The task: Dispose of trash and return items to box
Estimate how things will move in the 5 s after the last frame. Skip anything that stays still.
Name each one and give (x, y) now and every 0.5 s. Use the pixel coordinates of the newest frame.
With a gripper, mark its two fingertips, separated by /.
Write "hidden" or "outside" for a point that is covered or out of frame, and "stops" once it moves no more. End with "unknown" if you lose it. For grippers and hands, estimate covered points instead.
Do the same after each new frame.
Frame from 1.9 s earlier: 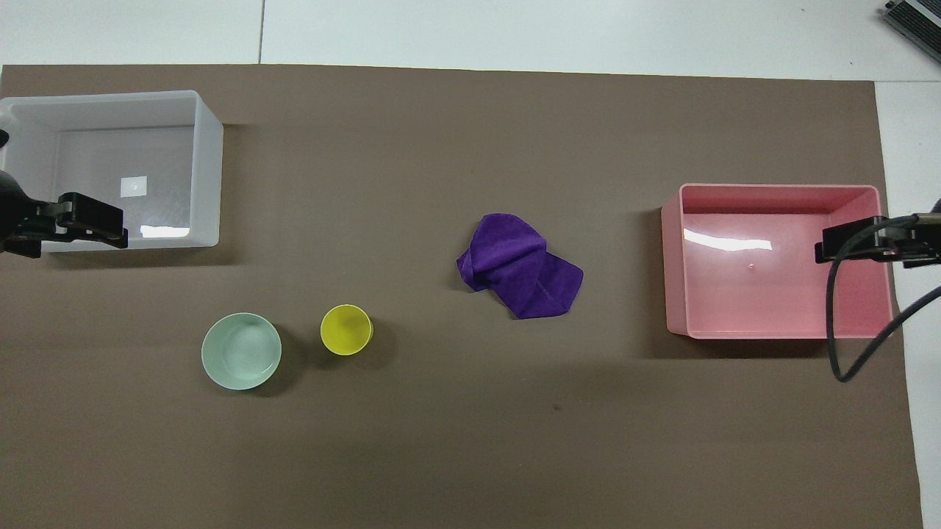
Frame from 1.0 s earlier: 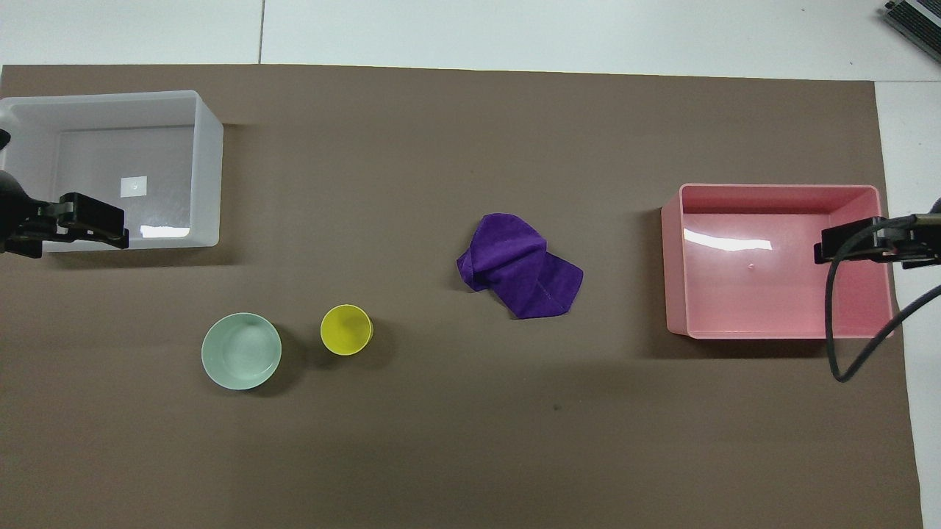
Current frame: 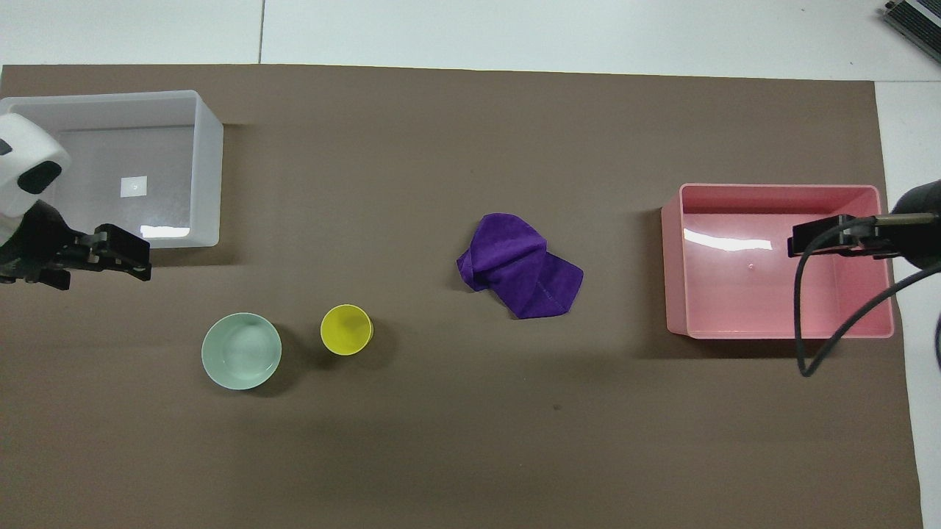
mint green bowl: (241, 351) (241, 351) (241, 351) (241, 351) (222, 332) (166, 285) (87, 198) (106, 174) (125, 180) stops
purple cloth: (520, 266) (520, 266) (520, 266) (520, 266) (519, 266) (526, 266) (562, 259) (674, 239) (764, 238) (773, 256) (755, 270)
robot's left gripper: (144, 273)/(68, 282) (201, 316)/(138, 323) (238, 347)/(184, 352) (231, 353)/(209, 355) (210, 346)/(209, 346) (134, 299)/(132, 299) (44, 209)/(43, 209) (78, 182)/(76, 182) (107, 194)/(102, 196) (97, 159)/(50, 175) (137, 183)/(72, 197)
robot's right gripper: (872, 249)/(792, 247) (724, 233)/(654, 231) (580, 231)/(523, 230) (534, 242)/(481, 243) (532, 257)/(485, 259) (520, 268)/(510, 269) (562, 259)/(555, 259) (682, 232)/(674, 232) (809, 229)/(801, 230) (771, 253)/(765, 255) (778, 256)/(747, 259)

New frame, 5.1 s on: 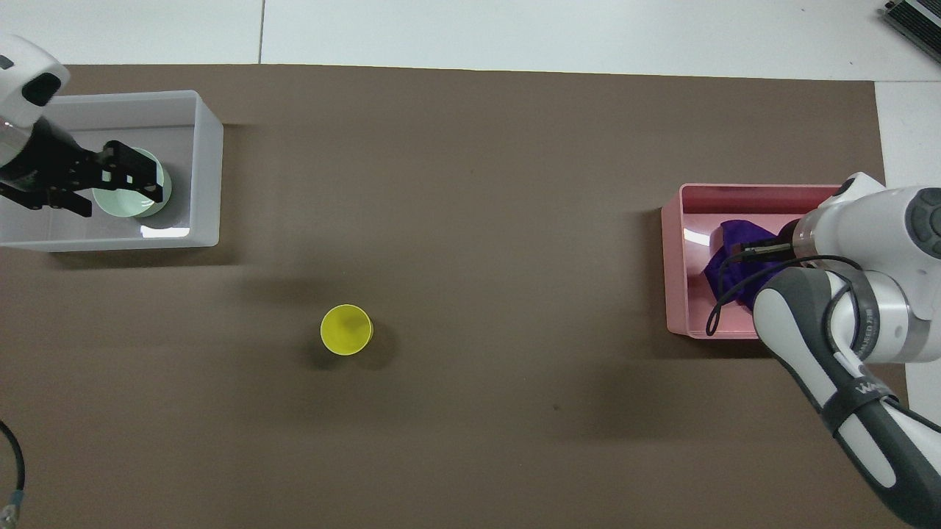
yellow cup: (347, 329) (347, 329) (347, 329) (344, 327) (302, 295) (169, 234) (93, 182) (104, 169) (125, 174) stops
robot's left gripper: (156, 194)/(90, 208) (292, 278)/(234, 282) (348, 327)/(294, 327) (334, 327)/(316, 328) (307, 311)/(306, 311) (145, 234)/(143, 235) (38, 183)/(36, 183) (83, 175)/(81, 176) (107, 177)/(88, 183) (87, 154)/(33, 172) (77, 197)/(2, 208)
robot's right gripper: (778, 251)/(740, 255) (767, 243)/(705, 238) (863, 252)/(784, 241) (936, 267)/(849, 255) (928, 269)/(842, 258) (927, 270)/(841, 259) (926, 270)/(839, 259) (918, 268)/(833, 259) stops

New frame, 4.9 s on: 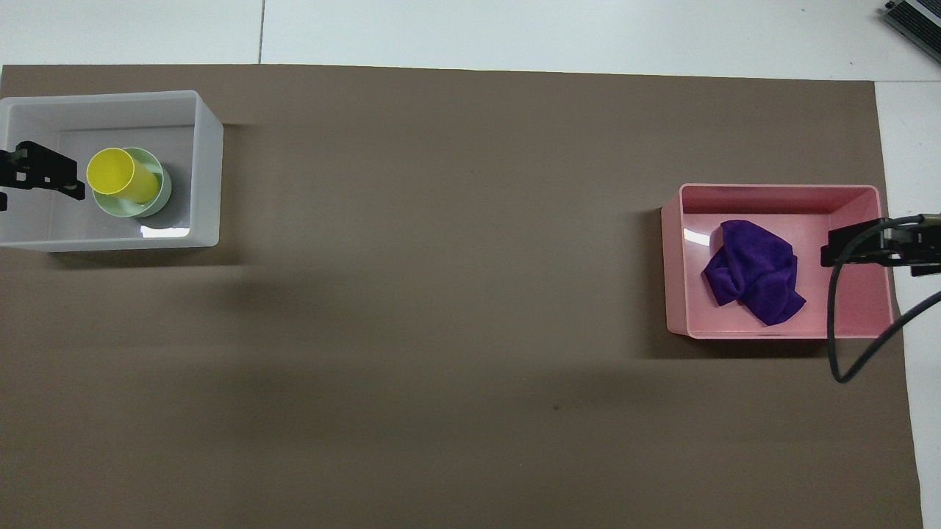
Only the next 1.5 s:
robot's left gripper: (75, 190)/(3, 201) (110, 242)/(33, 251) (116, 254)/(40, 265) (106, 258)/(28, 268)

